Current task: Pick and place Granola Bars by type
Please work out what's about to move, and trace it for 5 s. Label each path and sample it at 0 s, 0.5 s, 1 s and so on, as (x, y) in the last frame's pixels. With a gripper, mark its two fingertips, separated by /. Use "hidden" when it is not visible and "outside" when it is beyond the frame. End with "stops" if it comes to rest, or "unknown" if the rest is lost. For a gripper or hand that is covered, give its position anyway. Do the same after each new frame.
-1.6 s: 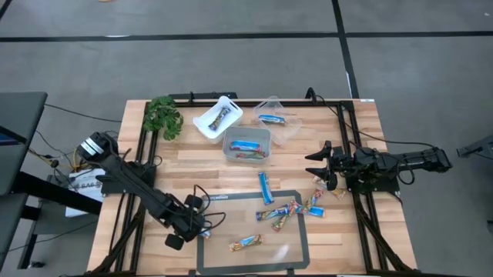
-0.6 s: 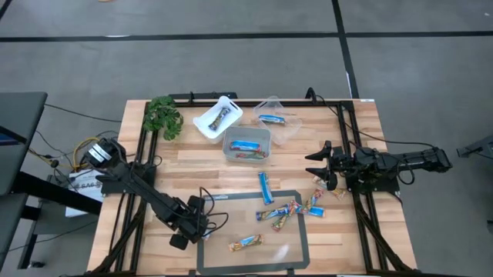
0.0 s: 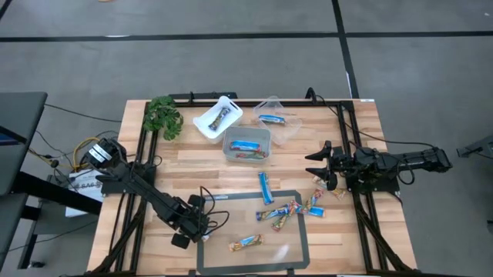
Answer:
blue and silver granola bar: (203, 227) (219, 220) (236, 213) (247, 191) (253, 141) (250, 111) (266, 104) (273, 113) (274, 119) (272, 126) (271, 129)
robot's left gripper: (198, 223)/(195, 229) (202, 229)/(201, 230) (236, 216)/(235, 218) (250, 194)/(250, 196) (255, 134)/(255, 136) (248, 109)/(249, 110) (263, 102)/(263, 104) (271, 109)/(271, 110) (272, 111)/(271, 113) (273, 108)/(270, 114) (280, 114)/(278, 122)

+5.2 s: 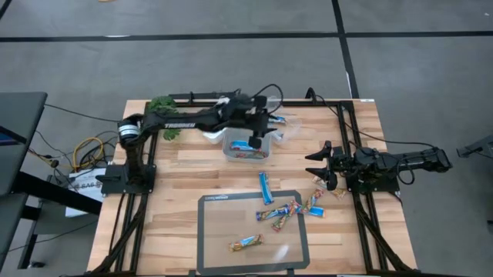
robot's left gripper: (279, 120)/(277, 127) (256, 148)/(255, 156) (238, 189)/(235, 197) (221, 210)/(219, 218) (223, 223)/(220, 230) (236, 242)/(232, 251) (243, 237)/(244, 246) (245, 240)/(245, 248) (246, 240)/(247, 248) (246, 233)/(246, 240) (246, 239)/(246, 239)

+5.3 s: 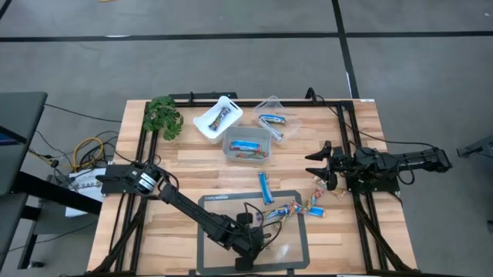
gold and blue granola bar: (257, 243) (286, 243) (295, 223) (282, 180) (262, 137) (260, 118) (270, 113) (276, 119) (276, 124) stops
robot's left gripper: (255, 244)/(255, 245) (287, 244)/(287, 245) (299, 230)/(299, 232) (281, 175)/(281, 176) (261, 131)/(261, 132) (257, 116)/(258, 117) (270, 109)/(269, 110) (273, 113)/(272, 114) (275, 114)/(273, 118) (276, 112)/(273, 119) (267, 121)/(265, 129)

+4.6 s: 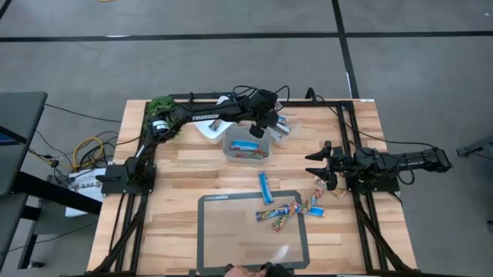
robot's left gripper: (276, 112)/(273, 119) (262, 123)/(260, 131) (233, 134)/(232, 142) (216, 140)/(216, 147) (205, 146)/(206, 153) (200, 151)/(202, 158) (196, 147)/(198, 155) (193, 145)/(195, 152) stops

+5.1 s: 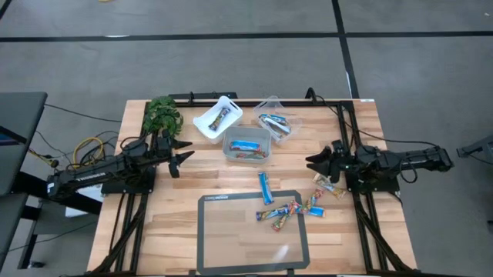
gold and blue granola bar: (330, 187) (330, 187) (330, 187) (330, 187) (330, 187) (330, 187) (330, 187) (314, 171) (303, 154) (294, 137) (288, 126)
robot's right gripper: (306, 165)/(305, 160) (296, 173)/(299, 165) (296, 181)/(302, 173) (322, 182)/(330, 174) (329, 190)/(336, 181) (327, 192)/(334, 184) (327, 190)/(329, 187) (307, 175)/(309, 174) (285, 140)/(286, 139) (285, 127)/(287, 126) (288, 123)/(289, 122)

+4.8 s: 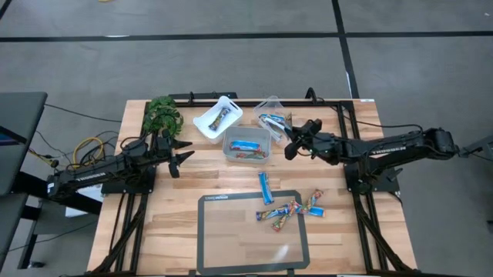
multicolored granola bar: (312, 202) (312, 202) (312, 202) (312, 202) (312, 202) (312, 202) (312, 202) (312, 202) (312, 202) (311, 202) (301, 197)
robot's right gripper: (285, 128)/(286, 127) (282, 117)/(284, 116) (286, 117)/(288, 115) (281, 122)/(287, 115) (271, 142)/(275, 134) (284, 183)/(286, 173) (311, 198)/(310, 188) (315, 205)/(311, 196) (314, 201)/(309, 193) (311, 204)/(307, 198) (300, 199)/(300, 199)

